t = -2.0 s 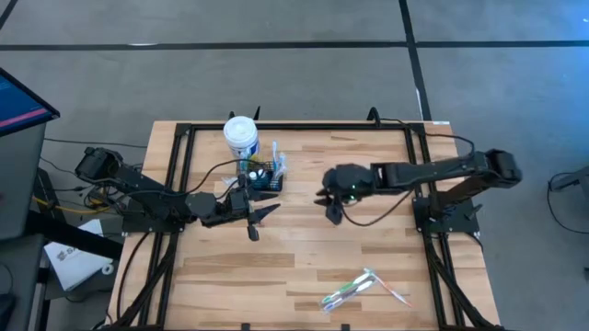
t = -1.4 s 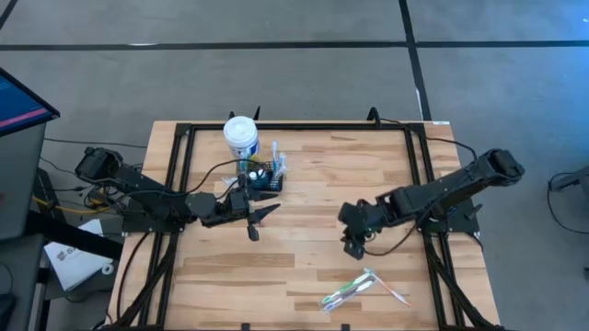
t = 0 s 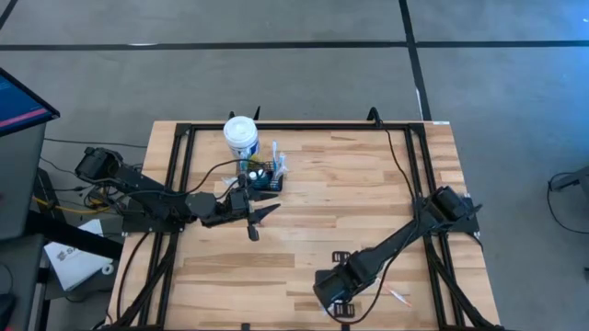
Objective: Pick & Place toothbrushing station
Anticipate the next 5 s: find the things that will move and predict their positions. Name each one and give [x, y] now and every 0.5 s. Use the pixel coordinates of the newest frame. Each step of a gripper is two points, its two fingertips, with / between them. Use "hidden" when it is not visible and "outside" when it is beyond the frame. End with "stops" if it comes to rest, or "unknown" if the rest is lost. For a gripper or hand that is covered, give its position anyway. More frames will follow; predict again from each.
robot's right gripper: [337, 293]/[337, 288] [337, 296]/[337, 291] [336, 296]/[336, 291] [335, 298]/[335, 290] [335, 299]/[335, 290] [334, 298]/[333, 290] [334, 298]/[334, 289] [335, 299]/[334, 290] [336, 299]/[336, 292] [334, 290]/[334, 290] [325, 266]/[325, 266]

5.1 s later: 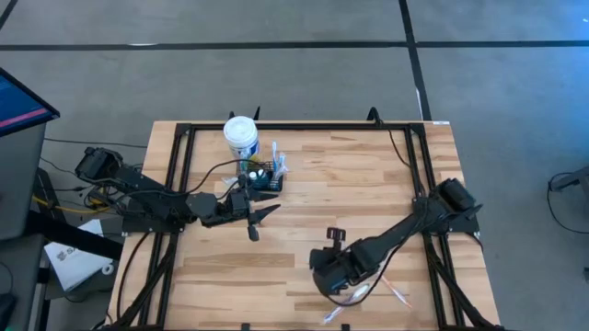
green wrapped toothbrush: hidden [327, 247] [319, 234] [312, 210] [305, 182] [299, 158] [293, 147] [283, 147] [275, 152] [275, 156] [275, 159]
robot's right gripper: [321, 261]/[321, 260] [314, 238]/[314, 238] [307, 226]/[307, 226] [307, 205]/[307, 205] [301, 179]/[301, 179] [298, 153]/[298, 153] [291, 143]/[291, 143] [281, 140]/[281, 140] [276, 145]/[276, 145] [275, 149]/[275, 149] [273, 154]/[273, 154]

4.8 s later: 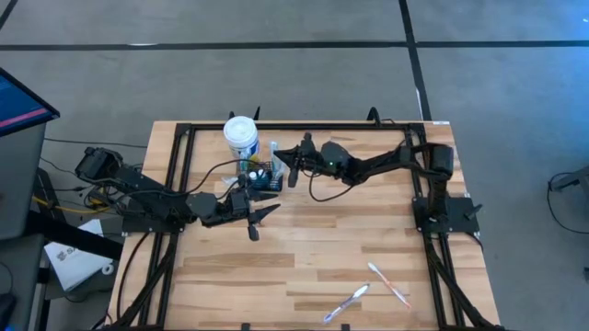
robot's right gripper: [274, 153]/[274, 153] [273, 154]/[273, 154] [275, 147]/[275, 147] [278, 147]/[278, 147] [276, 158]/[276, 158] [278, 161]/[278, 161] [277, 163]/[278, 160] [282, 158]/[285, 149] [301, 164]/[304, 157] [334, 197]/[337, 191] [354, 227]/[358, 221]

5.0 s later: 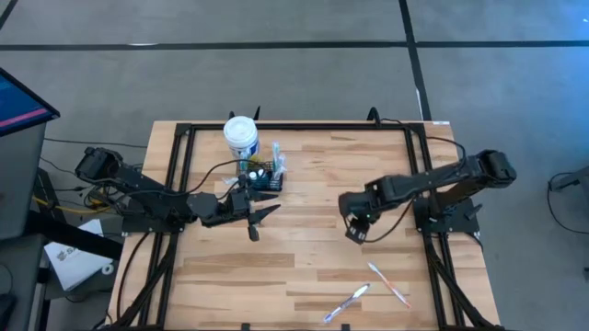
orange wrapped toothbrush: [389, 285] [389, 285] [389, 285] [389, 285] [389, 285] [389, 285] [389, 285] [385, 281] [378, 277] hidden hidden
robot's right gripper: [354, 227]/[358, 221] [367, 248]/[371, 242] [378, 267]/[382, 261] [378, 280]/[382, 274] [380, 278]/[384, 272] [377, 275]/[381, 269] [377, 276]/[380, 270] [378, 273]/[378, 272] [363, 261]/[363, 261] [336, 243]/[336, 243] [314, 228]/[314, 228]

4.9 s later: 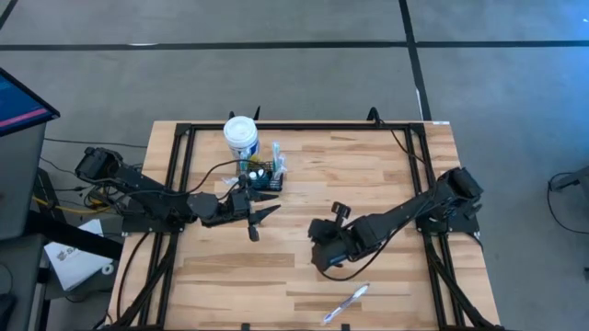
orange wrapped toothbrush: hidden [304, 222] [295, 220] [285, 218] [280, 218] [276, 218] [275, 219] [274, 218] [273, 218] [264, 208] [251, 192]
robot's left gripper: [278, 197]/[280, 205] [278, 197]/[280, 205] [280, 202]/[281, 211] [281, 210]/[280, 218] [279, 212]/[278, 220] [279, 212]/[278, 220] [278, 214]/[278, 219] [278, 216]/[278, 217] [278, 216]/[278, 217] [268, 208]/[268, 209] [253, 184]/[253, 185]
robot's right gripper: [317, 231]/[317, 231] [299, 222]/[299, 222] [285, 213]/[285, 213] [274, 210]/[274, 210] [270, 211]/[270, 211] [267, 210]/[267, 210] [265, 210]/[265, 210] [264, 209]/[264, 208] [264, 212]/[265, 206] [264, 213]/[265, 207] [264, 220]/[265, 214]

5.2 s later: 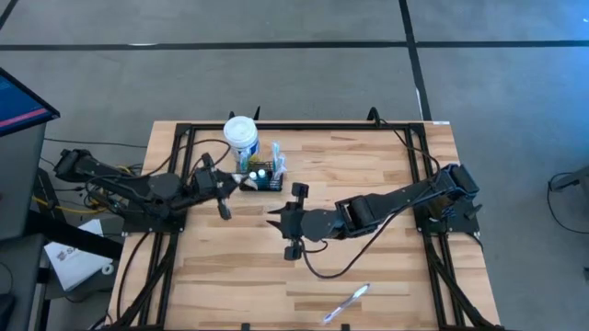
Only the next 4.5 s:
green wrapped toothbrush: [277, 161] [277, 161] [277, 161] [277, 161] [277, 161] [276, 159] [273, 157] [271, 155] stops
orange wrapped toothbrush: [245, 182] [241, 172] [239, 169] [239, 168] [237, 169] [235, 171] stops
robot's left gripper: [248, 175]/[248, 176] [245, 162]/[246, 162] [240, 153]/[241, 154] [238, 152]/[239, 152] [237, 154]/[238, 155] [235, 157]/[236, 157] [235, 158]/[236, 158] stops

